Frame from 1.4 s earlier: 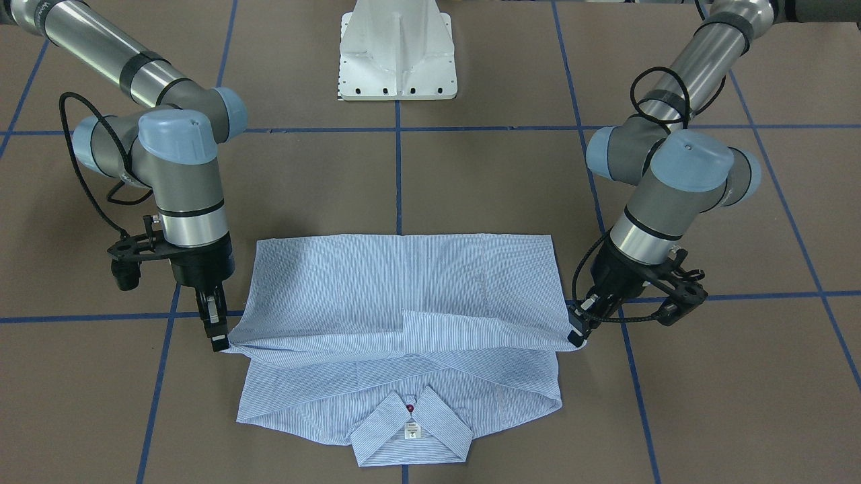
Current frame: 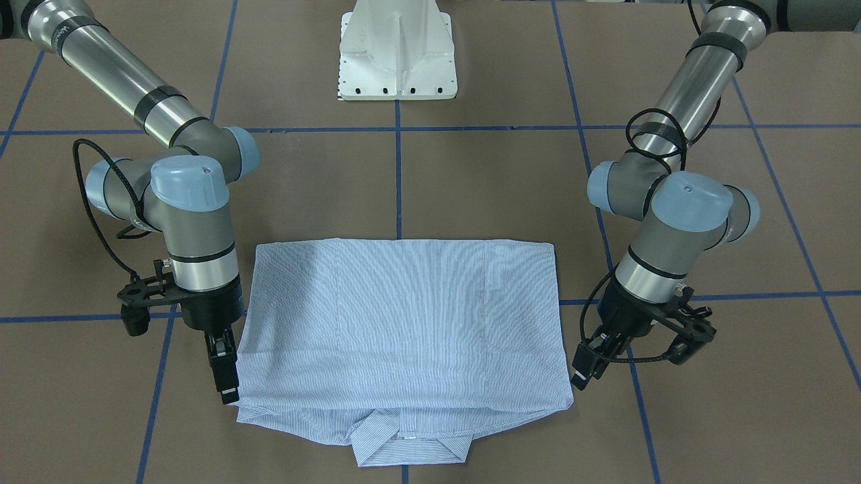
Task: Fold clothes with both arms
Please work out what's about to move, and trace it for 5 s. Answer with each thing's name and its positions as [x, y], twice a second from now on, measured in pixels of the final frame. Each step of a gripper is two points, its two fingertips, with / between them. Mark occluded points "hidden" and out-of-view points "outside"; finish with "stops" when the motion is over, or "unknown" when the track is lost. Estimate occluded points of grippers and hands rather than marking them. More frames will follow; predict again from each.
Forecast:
robot's left gripper: [592, 377]/[577, 387] [609, 381]/[593, 390] [616, 365]/[601, 373] [615, 359]/[599, 365] stops
robot's right gripper: [231, 400]/[227, 372] [269, 353]/[260, 328] [275, 280]/[263, 261] [272, 268]/[260, 250] [275, 258]/[262, 241] [270, 250]/[258, 235] [271, 250]/[261, 237] [267, 246]/[267, 246] [269, 244]/[269, 244] [270, 244]/[270, 244] [284, 249]/[273, 236]

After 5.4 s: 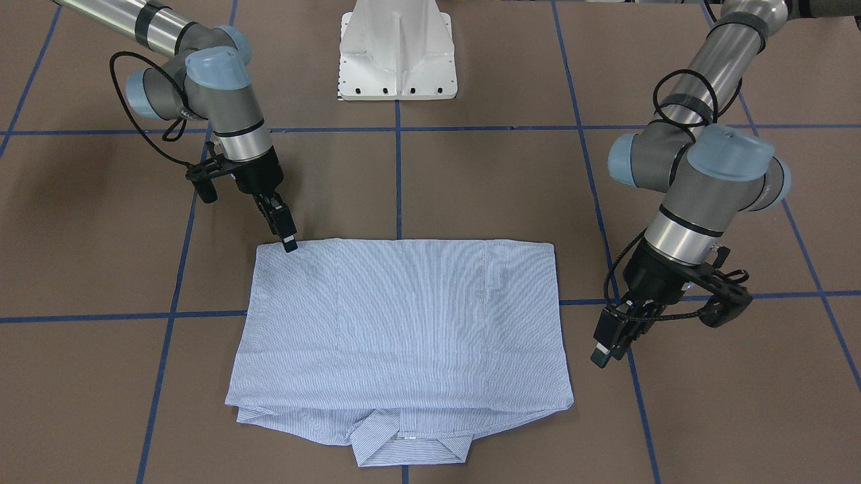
light blue striped shirt: [402, 340] [402, 340] [402, 340] [399, 337] [396, 333] [386, 302] [370, 246] [359, 210] stops
robot's left gripper: [613, 358]/[597, 365] [613, 358]/[597, 365] [612, 357]/[597, 364] [613, 357]/[597, 364] [613, 358]/[597, 364] [613, 357]/[597, 364] [599, 332]/[583, 336] [544, 251]/[528, 251] [526, 211]/[507, 211] [512, 208]/[493, 210] [518, 210]/[499, 214]
robot's right gripper: [292, 251]/[279, 235] [295, 256]/[286, 239] [292, 259]/[285, 243] [285, 255]/[285, 254] [282, 246]/[282, 246] [289, 202]/[289, 202] [317, 108]/[317, 107] [325, 89]/[315, 81] [314, 126]/[296, 107] [290, 179]/[271, 156] [290, 202]/[271, 178]

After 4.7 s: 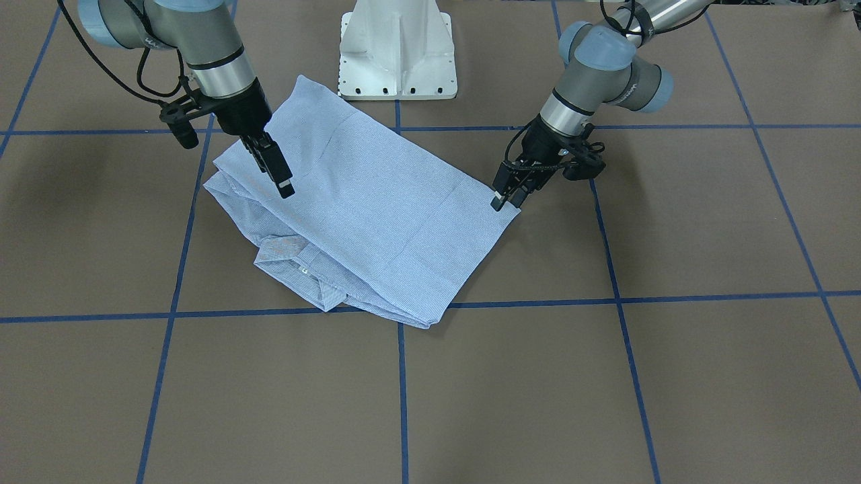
light blue striped shirt: [359, 210] [359, 210] [359, 210] [359, 210] [361, 212] [379, 234] [397, 256] [413, 276] stops
robot's left gripper: [512, 208]/[494, 210] [522, 213]/[504, 217] [525, 218]/[506, 223] [520, 215]/[502, 220] [515, 213]/[502, 216] [514, 221]/[514, 221] [526, 308]/[525, 309] [518, 392]/[516, 392] [538, 383]/[514, 389] [551, 365]/[527, 371] [556, 365]/[532, 370]
robot's right gripper: [289, 196]/[270, 172] [291, 204]/[271, 179] [291, 205]/[272, 181] [291, 205]/[272, 181] [291, 205]/[272, 181] [292, 204]/[272, 180] [302, 198]/[281, 175] [327, 185]/[304, 164] [358, 156]/[333, 141] [357, 159]/[335, 144] [357, 168]/[338, 153]

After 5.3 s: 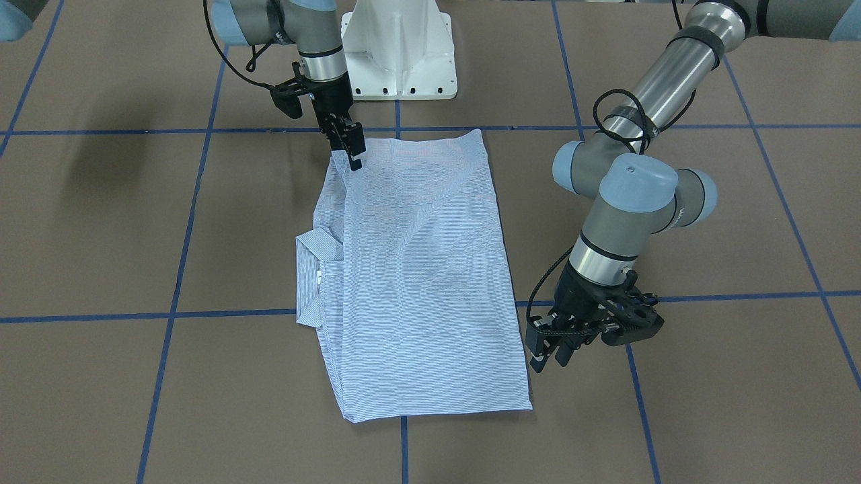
robot's left gripper: [559, 364]/[535, 370] [559, 364]/[536, 369] [559, 364]/[536, 369] [559, 364]/[536, 369] [559, 364]/[536, 369] [561, 354]/[538, 359] [560, 255]/[542, 257] [506, 164]/[492, 166] [488, 142]/[475, 143] [480, 138]/[466, 140] [474, 141]/[463, 143]
robot's right gripper: [357, 170]/[339, 156] [359, 170]/[348, 161] [357, 163]/[356, 162] [363, 163]/[351, 154] [363, 161]/[356, 155] [358, 154]/[358, 154] [350, 154]/[350, 154] stops

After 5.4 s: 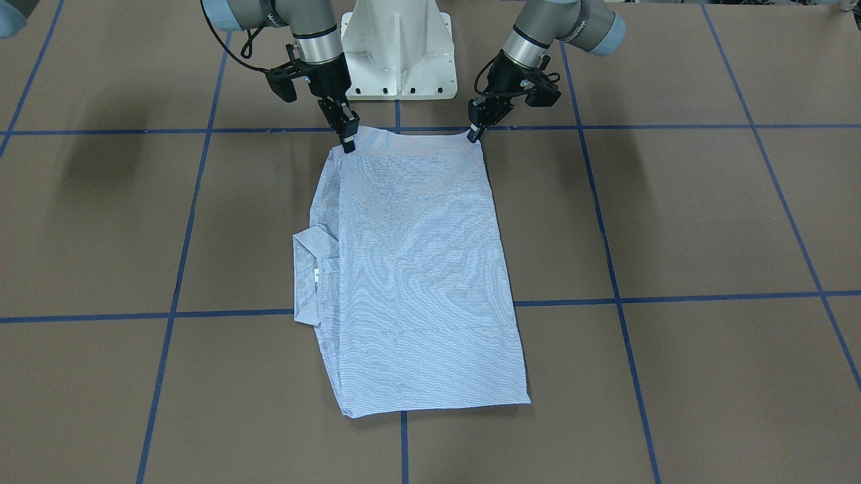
light blue striped shirt: [413, 276] [410, 256] [408, 239] [411, 255] [415, 271] [421, 287] [426, 302] [430, 318] [432, 327] stops
robot's left gripper: [470, 143]/[469, 143] [460, 127]/[460, 127] [446, 86]/[446, 86] [472, 128]/[471, 128] [479, 196]/[479, 196] [504, 239]/[503, 239] [523, 263]/[523, 263] [537, 288]/[536, 288] [550, 311]/[550, 312] [543, 343]/[543, 343] [546, 363]/[545, 363]
robot's right gripper: [350, 152]/[350, 152] [346, 149]/[345, 148] [331, 127]/[330, 127] [333, 170]/[332, 169] [345, 222]/[344, 222] [355, 267]/[354, 266] [363, 300]/[363, 299] [362, 330]/[362, 329] [354, 355]/[353, 354] [356, 375]/[355, 374] [358, 394]/[353, 385]

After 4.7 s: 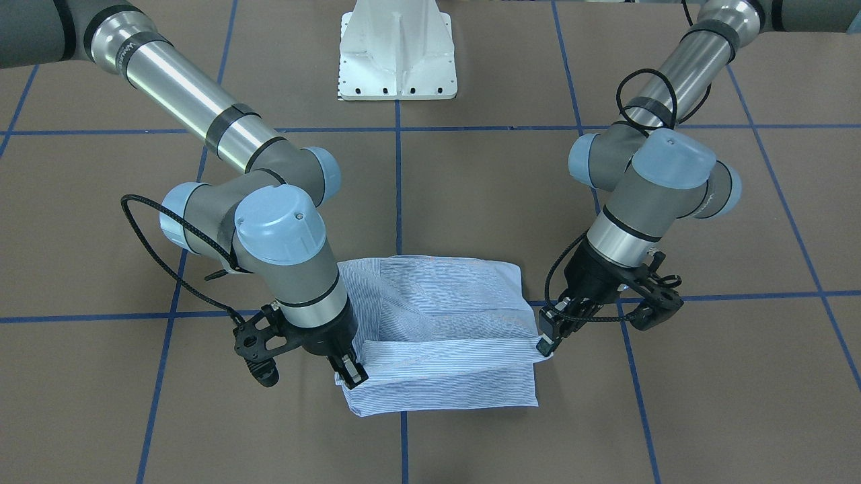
robot's left gripper: [543, 353]/[543, 353] [556, 371]/[548, 374] [586, 388]/[563, 399] [593, 386]/[569, 395] [594, 385]/[570, 394] [590, 380]/[566, 390] [597, 367]/[574, 375] [634, 352]/[611, 356] [675, 342]/[653, 344] [677, 340]/[655, 343] [683, 338]/[662, 341]
robot's right gripper: [354, 382]/[352, 379] [366, 407]/[351, 383] [365, 423]/[334, 379] [356, 357]/[327, 325] [344, 327]/[316, 301] [342, 308]/[312, 284] [380, 307]/[346, 282] [428, 336]/[407, 320] [443, 345]/[443, 345] [430, 360]/[430, 360] [392, 422]/[392, 422]

